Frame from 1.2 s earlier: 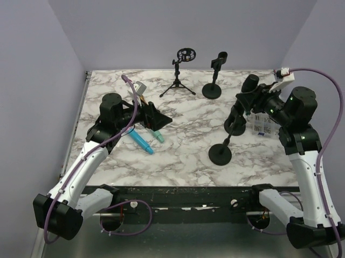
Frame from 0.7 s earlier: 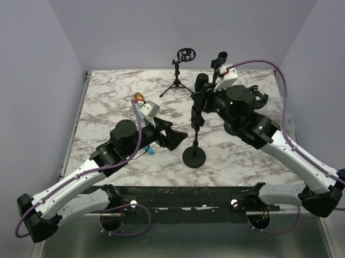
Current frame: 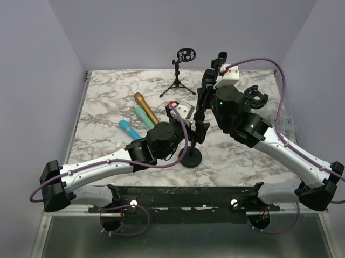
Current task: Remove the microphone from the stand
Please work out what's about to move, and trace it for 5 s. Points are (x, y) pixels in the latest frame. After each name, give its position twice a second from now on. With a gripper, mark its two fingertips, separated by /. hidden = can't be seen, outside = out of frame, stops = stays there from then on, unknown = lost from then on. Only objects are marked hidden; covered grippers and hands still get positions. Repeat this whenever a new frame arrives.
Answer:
black microphone: (204, 92) (207, 89) (208, 85) (198, 86) (185, 93) (160, 123) (153, 123) (138, 130) (130, 148) (133, 145) (134, 142)
blue microphone: (136, 137) (136, 137) (136, 137) (136, 137) (136, 137) (136, 137) (136, 137) (136, 137) (138, 138) (141, 135) (144, 131)
robot's left gripper: (189, 112)/(209, 123) (201, 112)/(204, 114) (196, 116)/(201, 119) (186, 120)/(205, 131) (161, 115)/(177, 130) (153, 127)/(169, 137) (159, 128)/(164, 130) (136, 135)/(141, 133) (130, 148)/(134, 145) (134, 147)/(138, 142) (130, 146)/(142, 133)
robot's right gripper: (200, 88)/(209, 88) (200, 88)/(209, 88) (210, 70)/(220, 71) (225, 61)/(235, 60) (173, 92)/(179, 86) (154, 121)/(156, 116) (155, 121)/(163, 110) (200, 99)/(216, 94) (200, 101)/(217, 97) (203, 105)/(221, 101) (204, 122)/(220, 117)

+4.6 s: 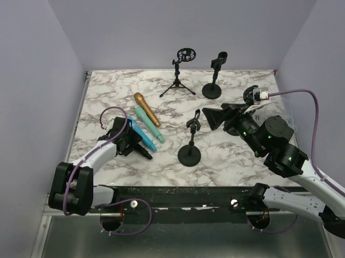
robot's left gripper: (132, 149)/(141, 139) (130, 142)/(142, 130) (136, 110)/(151, 105) (145, 113)/(158, 117) (141, 110)/(155, 119) (141, 111)/(155, 119) (142, 111)/(156, 119) (142, 111)/(156, 119) (142, 112)/(156, 120) (126, 113)/(144, 123) (87, 125)/(112, 132)
robot's right gripper: (204, 108)/(222, 104) (204, 125)/(220, 120) (199, 135)/(212, 132) (192, 123)/(209, 122) (191, 117)/(209, 117) (192, 128)/(206, 131) (189, 127)/(201, 131) (192, 136)/(202, 142) (195, 131)/(211, 134) (223, 113)/(243, 116) (272, 107)/(291, 113)

